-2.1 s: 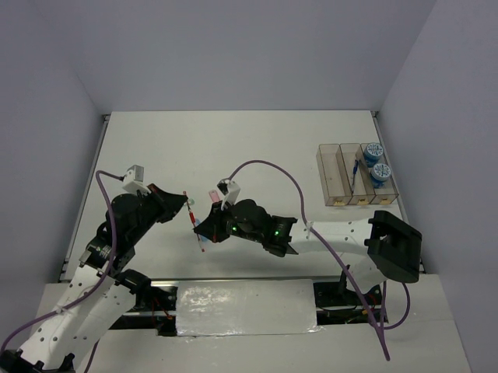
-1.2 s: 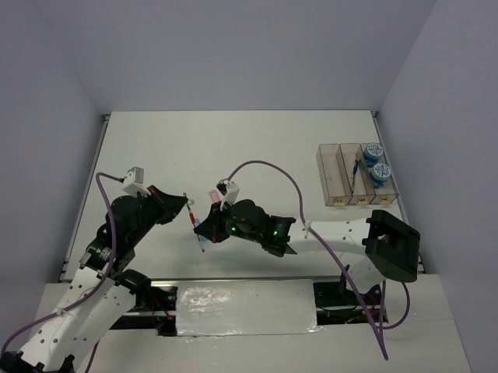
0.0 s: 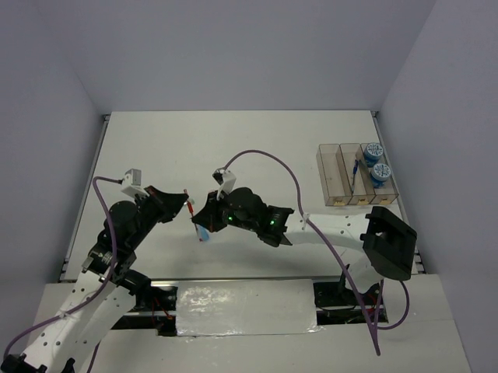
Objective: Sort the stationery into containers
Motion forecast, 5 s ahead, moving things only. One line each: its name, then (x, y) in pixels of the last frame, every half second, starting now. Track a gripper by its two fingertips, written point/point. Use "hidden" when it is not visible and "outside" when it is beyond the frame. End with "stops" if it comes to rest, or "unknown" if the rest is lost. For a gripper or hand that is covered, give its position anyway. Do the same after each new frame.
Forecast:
red pen: (193, 215) (194, 207) (192, 203) (192, 199) hidden hidden hidden hidden hidden hidden hidden
pink correction tape: hidden hidden hidden hidden (216, 200) (216, 200) (216, 200) (216, 200) (216, 200) (216, 200) (256, 178)
robot's left gripper: (187, 195)/(187, 195) (186, 189)/(186, 189) (184, 185)/(184, 185) (153, 177)/(176, 167) (137, 204)/(166, 200) (140, 202)/(169, 200) (140, 202)/(168, 200) (138, 202)/(167, 199) (130, 203)/(160, 197) stops
robot's right gripper: (194, 217)/(194, 217) (195, 208)/(195, 208) (193, 204)/(193, 204) (211, 208)/(211, 208) (330, 145)/(330, 145) (357, 153)/(357, 153) (357, 162)/(364, 162) (308, 150)/(334, 150) (213, 197)/(235, 188) (205, 198)/(222, 190) (222, 203)/(227, 200)

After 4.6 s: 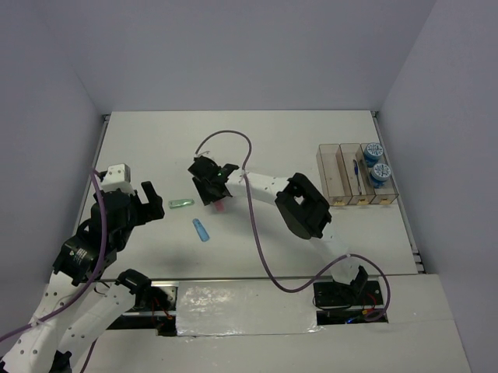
pink correction tape: (216, 200) (267, 172) (311, 156) (333, 163) (335, 170) stops
blue correction tape: (201, 230) (201, 230) (201, 230) (201, 230) (201, 230) (201, 230) (201, 230) (203, 231) hidden (336, 156) (327, 173)
robot's right gripper: (208, 200)/(221, 194) (233, 200)/(238, 197) (313, 150)/(319, 149) (323, 157)/(340, 155) (270, 167)/(294, 160) (191, 229)/(210, 215) (198, 233)/(206, 227) (204, 231)/(205, 230) (294, 163)/(300, 162) (335, 154)/(341, 154) (322, 162)/(347, 162)

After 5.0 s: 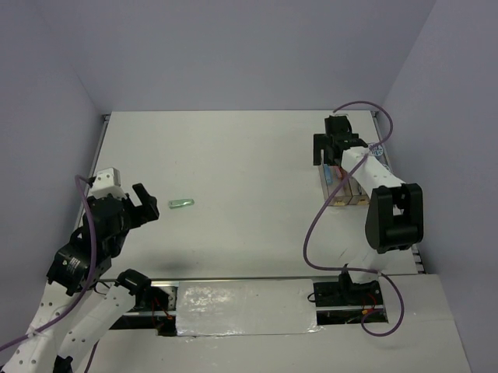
green correction tape: (181, 204) (181, 204) (181, 204) (181, 204) (181, 205) (185, 209) (222, 209) (233, 213) (239, 214) (262, 190) (329, 154)
robot's left gripper: (125, 205)/(154, 198) (122, 205)/(151, 196) (134, 201)/(161, 189) (155, 207)/(170, 187) (166, 214)/(177, 196) (170, 210)/(173, 204) (212, 200)/(218, 196) (227, 204)/(234, 201) (230, 202)/(236, 200) (205, 195)/(230, 184) (150, 203)/(180, 198)
robot's right gripper: (322, 162)/(347, 162) (258, 167)/(283, 163) (212, 192)/(238, 189) (248, 198)/(275, 197) (253, 206)/(279, 203) (247, 209)/(272, 205) (230, 221)/(247, 212) (232, 216)/(244, 209) (235, 213)/(236, 212) (261, 192)/(262, 191) (334, 155)/(336, 155)

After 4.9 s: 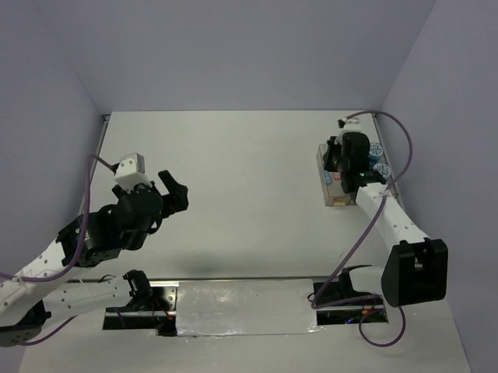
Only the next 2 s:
green correction tape: (329, 154) hidden (335, 187) stops
robot's left gripper: (157, 195)/(186, 187) (142, 211)/(172, 208) (141, 210)/(172, 207) (105, 199)/(138, 187) (79, 213)/(109, 200)
robot's right gripper: (324, 157)/(326, 157) (337, 164)/(340, 164) (325, 163)/(350, 166) (360, 180)/(393, 180) (375, 215)/(409, 216)

